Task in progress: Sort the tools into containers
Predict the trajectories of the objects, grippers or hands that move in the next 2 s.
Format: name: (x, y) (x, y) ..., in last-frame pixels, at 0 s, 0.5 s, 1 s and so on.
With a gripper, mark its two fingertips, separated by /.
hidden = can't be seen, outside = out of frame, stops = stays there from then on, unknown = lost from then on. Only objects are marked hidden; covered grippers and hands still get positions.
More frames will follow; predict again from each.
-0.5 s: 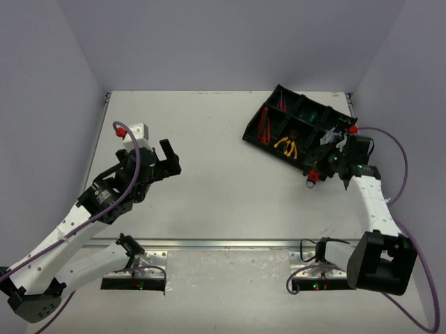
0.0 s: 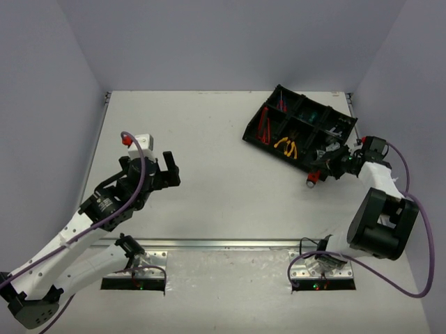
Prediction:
robot's left gripper: (149, 169)/(176, 168) (149, 168)/(177, 168) (151, 168)/(178, 168) (139, 166)/(166, 162) (126, 165)/(154, 159)
robot's right gripper: (312, 164)/(312, 164) (314, 156)/(314, 158) (316, 143)/(321, 161) (302, 137)/(318, 149) (301, 165)/(327, 165)

